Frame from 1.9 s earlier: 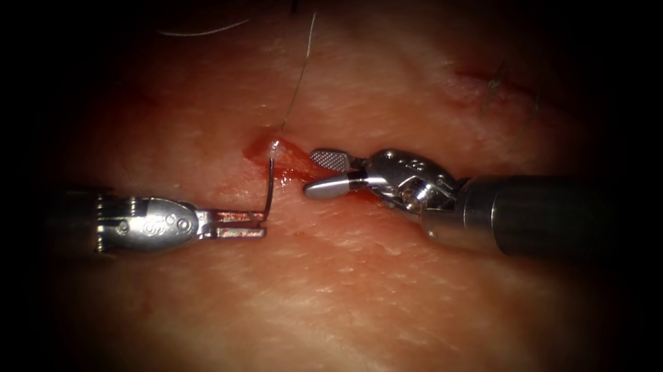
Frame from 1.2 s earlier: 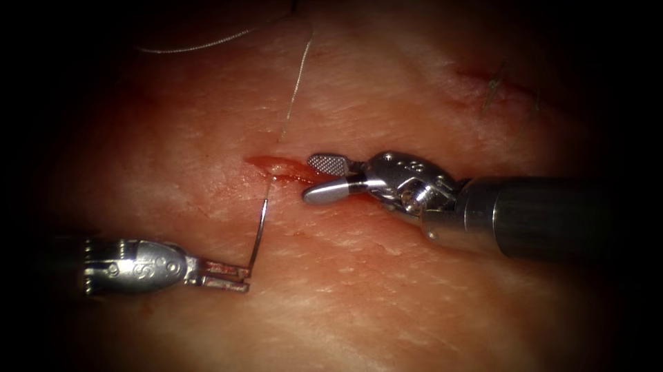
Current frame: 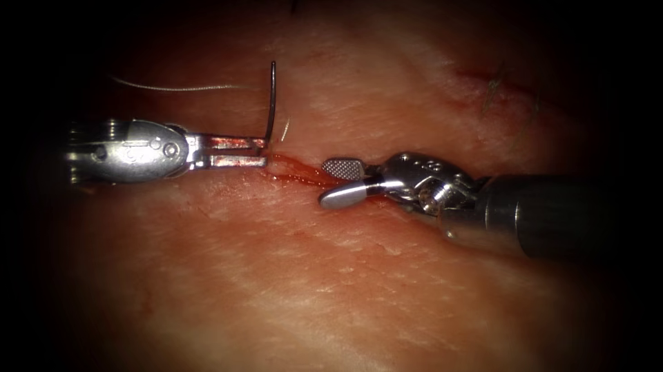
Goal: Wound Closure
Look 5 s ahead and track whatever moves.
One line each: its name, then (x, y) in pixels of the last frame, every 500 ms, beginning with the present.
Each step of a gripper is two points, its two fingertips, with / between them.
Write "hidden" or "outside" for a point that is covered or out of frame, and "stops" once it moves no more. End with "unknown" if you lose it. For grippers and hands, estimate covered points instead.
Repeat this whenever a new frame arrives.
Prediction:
curved suture needle: (270, 110) (268, 95) (278, 151) (286, 166) (291, 174) (296, 178) (298, 180) (295, 185) (310, 195) (306, 216) (311, 217)
thin suture thread: (192, 88) (220, 67) (264, 77) (267, 80) (265, 79) (263, 78) (263, 77) (262, 76) (265, 81) (263, 81) (259, 86)
left gripper: (266, 143)/(266, 161) (265, 127)/(265, 146) (277, 186)/(279, 202) (286, 202)/(288, 219) (294, 214)/(296, 230) (301, 219)/(303, 236) (303, 222)/(305, 238) (296, 224)/(296, 249) (277, 211)/(276, 262) (264, 208)/(261, 220) (282, 188)/(280, 196)
right gripper: (321, 166)/(319, 200) (323, 166)/(321, 200) (325, 167)/(322, 199) (324, 159)/(323, 187) (311, 160)/(311, 177) (300, 160)/(295, 177) (288, 162)/(281, 177) (274, 163)/(271, 169) (288, 158)/(285, 165) (281, 168)/(279, 177) (284, 167)/(283, 179)

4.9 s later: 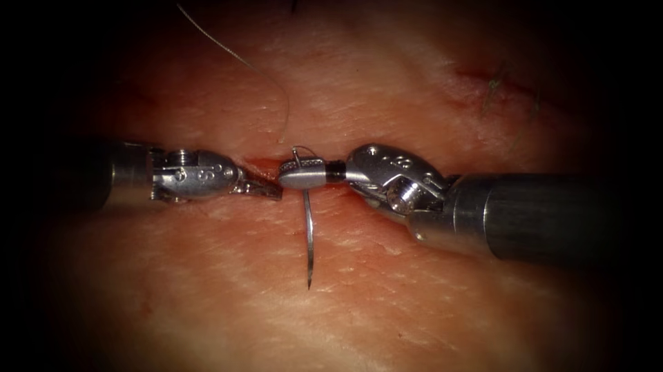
curved suture needle: (308, 218) (323, 215) (330, 213) (329, 212) (327, 209) (308, 167) (295, 136) (286, 134) (280, 141) stops
thin suture thread: (262, 83) (247, 98) (223, 126) (230, 119) (234, 120) (233, 112) (236, 109) (226, 109) (220, 107) (220, 103) (222, 97)
left gripper: (282, 190)/(280, 198) (284, 178)/(281, 185) (289, 168)/(285, 175) (282, 169)/(277, 175) (276, 177)/(268, 181) (269, 173)/(262, 177) (263, 180)/(255, 183) (261, 182)/(252, 185) (259, 183)/(250, 186) (257, 179)/(249, 182) (239, 167)/(232, 175)
right gripper: (281, 168)/(280, 180) (298, 162)/(296, 176) (307, 157)/(305, 173) (306, 157)/(305, 173) (305, 152)/(302, 167) (290, 114)/(288, 128) (279, 84)/(275, 98) (270, 88)/(265, 103) (261, 101)/(258, 117) stops

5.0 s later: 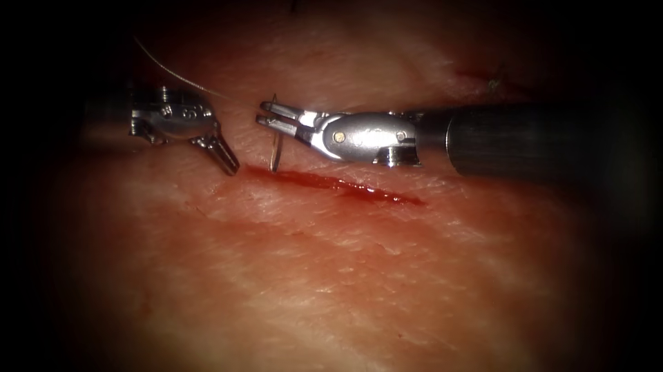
curved suture needle: (277, 136) (275, 139) (274, 142) (273, 144) (270, 147) (269, 151) (268, 155) (267, 159) (266, 162) (262, 172) (249, 207)
thin suture thread: (222, 97) (220, 100) (219, 103) (217, 106) (215, 106) (220, 102) (224, 97) (226, 94) (228, 90) (226, 96) (236, 89)
left gripper: (239, 167)/(232, 175) (246, 185)/(239, 192) (252, 203)/(245, 210) (253, 218)/(247, 226) (236, 225)/(230, 232) (237, 226)/(231, 233) (239, 227)/(233, 234) (238, 227)/(232, 234) (236, 227)/(230, 235) (234, 228)/(229, 236) (236, 223)/(231, 230)
right gripper: (261, 104)/(257, 120) (260, 105)/(256, 120) (259, 105)/(255, 121) (257, 106)/(253, 122) (255, 110)/(251, 125) (255, 112)/(250, 126) (255, 115)/(250, 127) (254, 117)/(249, 128) (253, 120)/(249, 131) (248, 131)/(243, 142) (234, 162)/(231, 170)

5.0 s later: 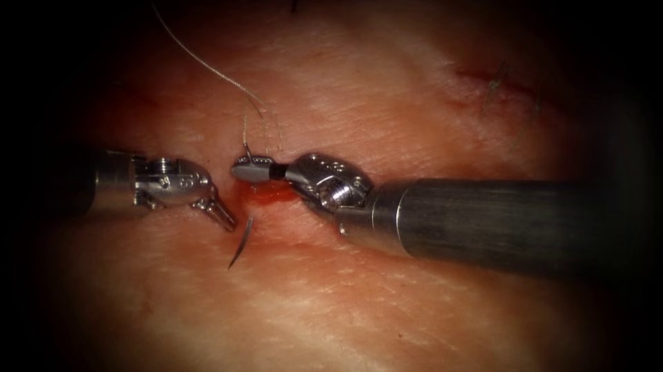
curved suture needle: (249, 207) (254, 199) (261, 186) (267, 172) (268, 170) (270, 164) (267, 180) (258, 237) (213, 188) (169, 138) (148, 129)
thin suture thread: (236, 89) (241, 85) (247, 82) (254, 79) (259, 77) (249, 81) (234, 90) (248, 91) (252, 100) (257, 110) (259, 117)
left gripper: (236, 223)/(231, 230) (235, 221)/(230, 228) (236, 208)/(232, 223) (239, 181)/(236, 223) (252, 173)/(249, 221) (275, 184)/(273, 212) (275, 202)/(272, 216) (254, 262)/(245, 278) (201, 209)/(191, 227) (148, 155)/(138, 176) (124, 146)/(115, 168)
right gripper: (234, 162)/(231, 170) (237, 149)/(226, 168) (259, 142)/(246, 171) (307, 145)/(296, 181) (337, 148)/(329, 183) (341, 154)/(331, 189) (337, 160)/(327, 194) (333, 165)/(323, 202) (309, 166)/(299, 208) (285, 166)/(275, 214) (260, 171)/(255, 197)

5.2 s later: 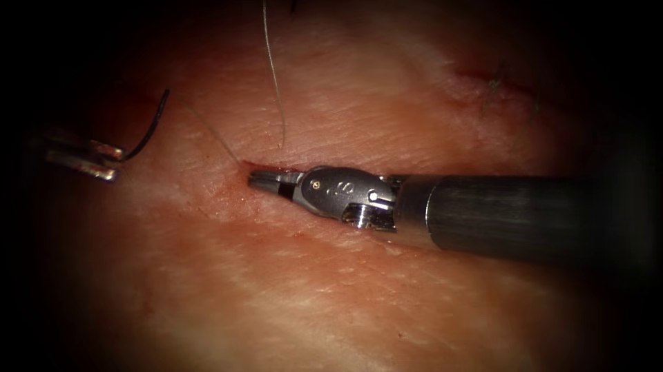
curved suture needle: (145, 135) (192, 186) (149, 197) hidden hidden hidden (83, 153) (81, 148) hidden hidden hidden
thin suture thread: (259, 119) (276, 155) (264, 212) (233, 196) (233, 196) (234, 194) (240, 222) (231, 243) (215, 253) (228, 248) (246, 232)
left gripper: (122, 154)/(114, 177) (178, 202)/(170, 222) (129, 213)/(123, 234) outside outside outside (57, 167)/(54, 183) (56, 162)/(53, 178) outside outside outside
right gripper: (250, 175)/(248, 183) (296, 251)/(294, 259) (262, 337)/(261, 346) (304, 225)/(294, 281) (269, 172)/(261, 221) (253, 196)/(251, 205) (307, 316)/(305, 325) (299, 317)/(296, 342) (304, 217)/(295, 271) (272, 183)/(265, 223) (305, 239)/(304, 247)

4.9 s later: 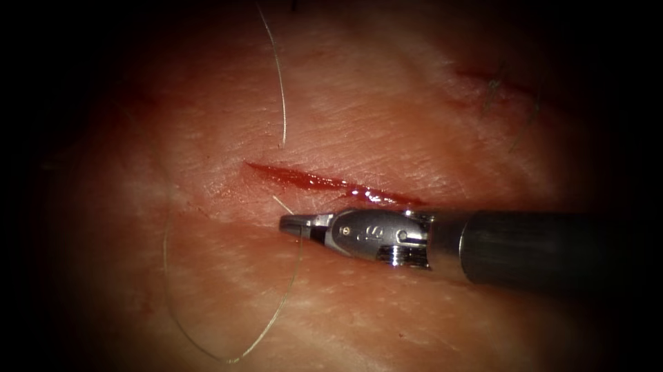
curved suture needle: hidden (82, 160) hidden hidden hidden hidden hidden hidden (87, 182) (80, 187) (78, 189)
thin suture thread: (238, 229) (278, 243) (278, 253) (275, 258) (272, 256) (275, 253) (275, 250) (280, 236) (300, 250) (316, 256) (320, 258)
left gripper: outside (64, 174)/(61, 189) outside outside outside outside outside outside (70, 195)/(69, 212) (64, 200)/(62, 216) (61, 203)/(59, 218)
right gripper: (281, 219)/(280, 227) (402, 319)/(400, 328) outside (474, 313)/(464, 370) (482, 248)/(472, 305) (328, 199)/(323, 251) (271, 178)/(267, 226) (267, 207)/(266, 215) (372, 256)/(371, 265) (473, 295)/(470, 303) (510, 303)/(498, 340)

